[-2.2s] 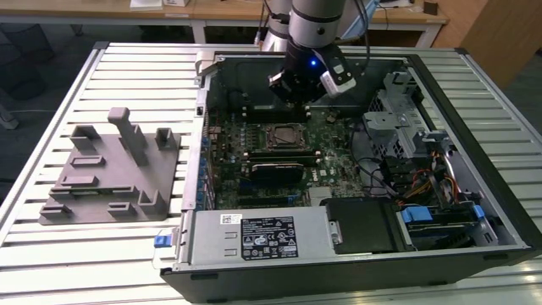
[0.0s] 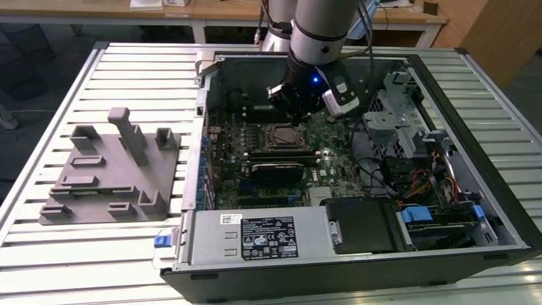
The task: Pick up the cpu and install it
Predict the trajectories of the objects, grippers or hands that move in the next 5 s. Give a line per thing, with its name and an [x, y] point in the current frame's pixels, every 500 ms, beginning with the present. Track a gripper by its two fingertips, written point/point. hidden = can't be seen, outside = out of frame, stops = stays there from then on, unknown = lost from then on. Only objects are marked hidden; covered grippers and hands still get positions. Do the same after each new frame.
gripper: [293, 127]/[293, 128] [294, 131]/[294, 131] [293, 134]/[293, 134] [290, 136]/[289, 136] [289, 140]/[289, 140] [286, 141]/[286, 141] [284, 142]/[284, 142] [281, 143]/[281, 143] [280, 145]/[279, 145] [279, 148]/[279, 148] [279, 150]/[278, 150]

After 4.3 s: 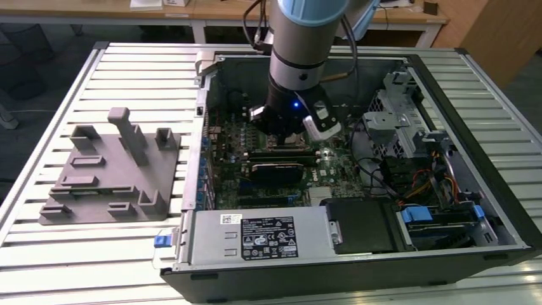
gripper: [279, 146]/[279, 146] [279, 149]/[279, 149] [278, 151]/[278, 151] [278, 150]/[278, 150] [278, 152]/[278, 152] [276, 153]/[276, 153] [274, 153]/[273, 153] stops

